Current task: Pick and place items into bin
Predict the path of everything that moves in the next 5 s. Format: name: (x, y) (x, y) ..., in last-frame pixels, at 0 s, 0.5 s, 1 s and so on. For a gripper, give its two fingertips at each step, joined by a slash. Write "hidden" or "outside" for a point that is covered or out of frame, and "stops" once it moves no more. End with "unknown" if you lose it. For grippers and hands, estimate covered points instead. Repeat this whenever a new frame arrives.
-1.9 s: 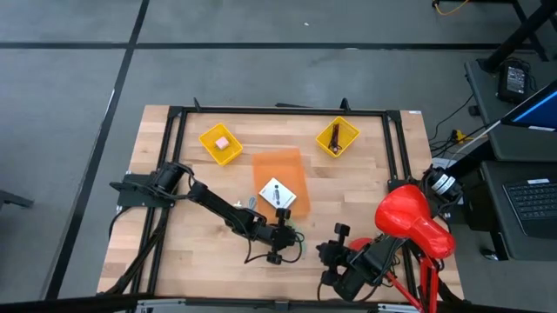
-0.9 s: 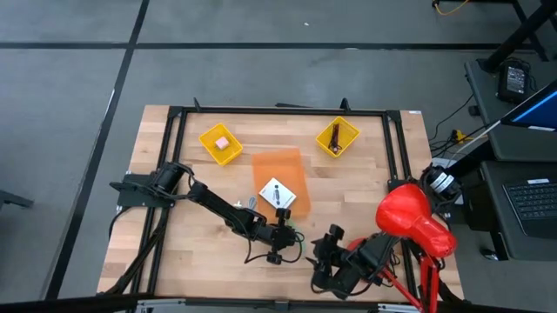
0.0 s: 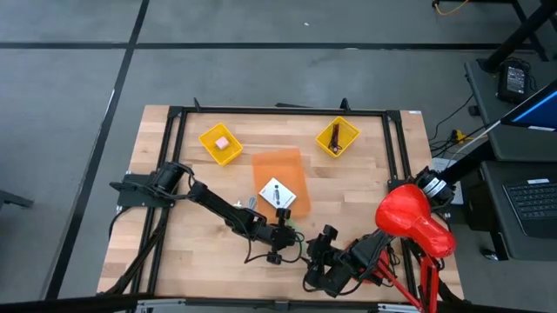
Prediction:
white box with green sides: (294, 237) (294, 237) (298, 235) (301, 234) (305, 233) (302, 229) (301, 218) (293, 196) (286, 185) (281, 181) (277, 177)
robot's left gripper: (295, 238)/(295, 238) (295, 238)/(295, 239) (295, 239)/(295, 239) (294, 246)/(294, 246) (287, 236)/(287, 236) (269, 205)/(269, 205) (265, 200)/(265, 200) (248, 190)/(248, 190) (236, 191)/(236, 191) stops
robot's right gripper: (301, 256)/(306, 243) (297, 248)/(304, 237) (306, 238)/(307, 237) (311, 241)/(312, 239) (312, 241)/(313, 239) (311, 238)/(311, 236) (308, 227)/(309, 225) (300, 204)/(301, 203) (292, 182)/(292, 181) (287, 180)/(287, 179) (287, 178)/(287, 177)

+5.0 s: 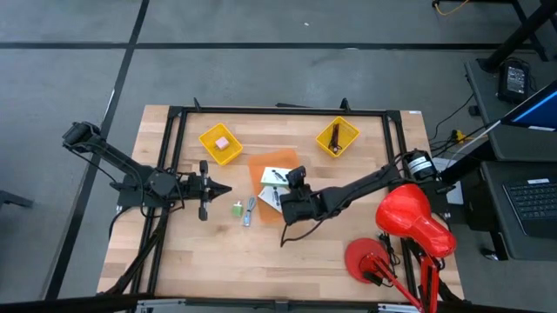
robot's left gripper: (232, 189)/(232, 189) (232, 189)/(232, 189) (232, 189)/(232, 189) (232, 190)/(232, 190) (232, 191)/(232, 191) (232, 191)/(232, 191) (232, 191)/(232, 191) (231, 202)/(231, 202) (233, 198)/(233, 198) (233, 204)/(233, 204) (240, 212)/(240, 213)
robot's right gripper: (287, 178)/(287, 177) (286, 180)/(286, 177) (286, 180)/(285, 176) (282, 179)/(282, 176) (281, 180)/(280, 177) (282, 187)/(281, 180) (285, 186)/(285, 181) (300, 173)/(300, 173) (297, 176)/(297, 176) (294, 173)/(294, 173) (293, 171)/(293, 171)

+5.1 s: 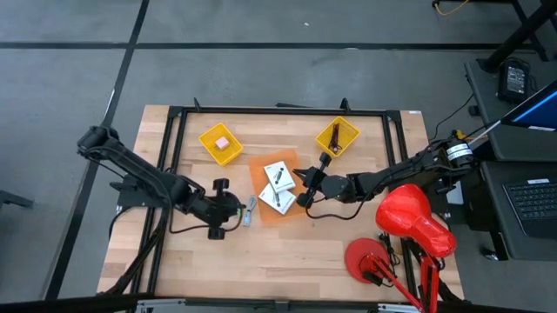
green charger plug: (237, 210) hidden hidden hidden hidden hidden hidden hidden hidden (236, 193) (234, 201)
robot's left gripper: (238, 211)/(237, 213) (236, 209)/(235, 220) (237, 201)/(240, 214) (236, 202)/(244, 210) (234, 207)/(243, 215) (235, 204)/(244, 212) (236, 204)/(243, 212) (237, 206)/(241, 212) (236, 195)/(239, 202) (234, 187)/(236, 195) (235, 200)/(233, 208)
robot's right gripper: (293, 171)/(293, 171) (293, 170)/(293, 170) (292, 175)/(292, 175) (293, 177)/(293, 177) (295, 178)/(295, 178) stops

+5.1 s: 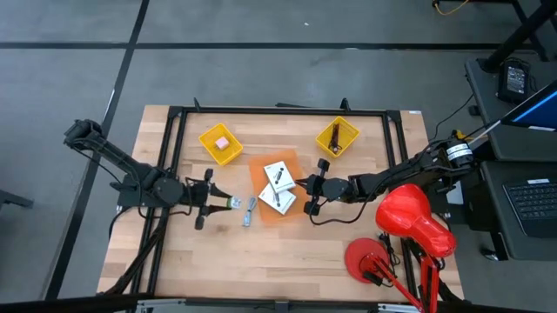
green charger plug: (233, 203) (231, 183) (224, 148) (220, 142) (223, 142) (225, 143) hidden hidden hidden (221, 155) (221, 155)
robot's left gripper: (233, 199)/(232, 208) (230, 182)/(231, 190) (221, 149)/(226, 154) (216, 142)/(221, 147) (217, 144)/(223, 148) (220, 148)/(225, 153) (221, 150)/(225, 156) (221, 149)/(227, 156) (228, 155)/(231, 161) (232, 179)/(233, 182) (238, 211)/(238, 212)

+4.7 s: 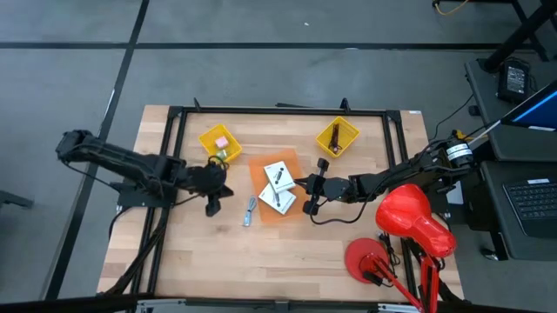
light blue coiled cable: (249, 211) (249, 211) (249, 211) hidden hidden hidden hidden hidden hidden (239, 197) (242, 194)
robot's left gripper: (233, 192)/(233, 193) (241, 218)/(241, 218) (241, 219)/(241, 219) (244, 214)/(245, 217) (243, 211)/(248, 219) (245, 214)/(252, 222) (245, 213)/(251, 221) (243, 216)/(246, 219) (234, 210)/(235, 212) (234, 197)/(234, 198) (240, 196)/(240, 198)

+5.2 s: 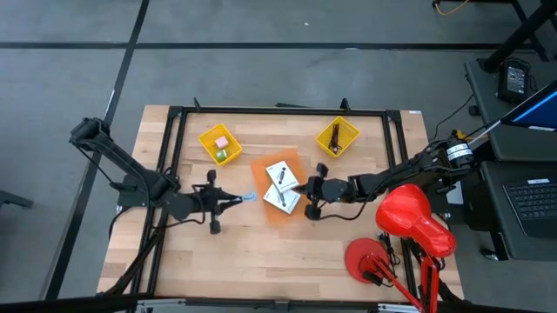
light blue coiled cable: (245, 197) (247, 197) (250, 197) (257, 194) (263, 192) stops
robot's left gripper: (242, 199)/(242, 200) (245, 200)/(245, 201) (249, 198)/(248, 199) (255, 195)/(255, 196) (262, 192)/(262, 193) (262, 192)/(262, 193) (262, 192)/(262, 194) (262, 194)/(261, 196) (261, 193)/(259, 201) (250, 191)/(248, 200) (247, 195)/(247, 196)
robot's right gripper: (295, 189)/(295, 189) (293, 189)/(293, 189) (285, 191)/(285, 191) (283, 189)/(284, 186) (269, 195)/(270, 183) (253, 197)/(254, 184) (254, 197)/(255, 186) (255, 193)/(255, 191) stops

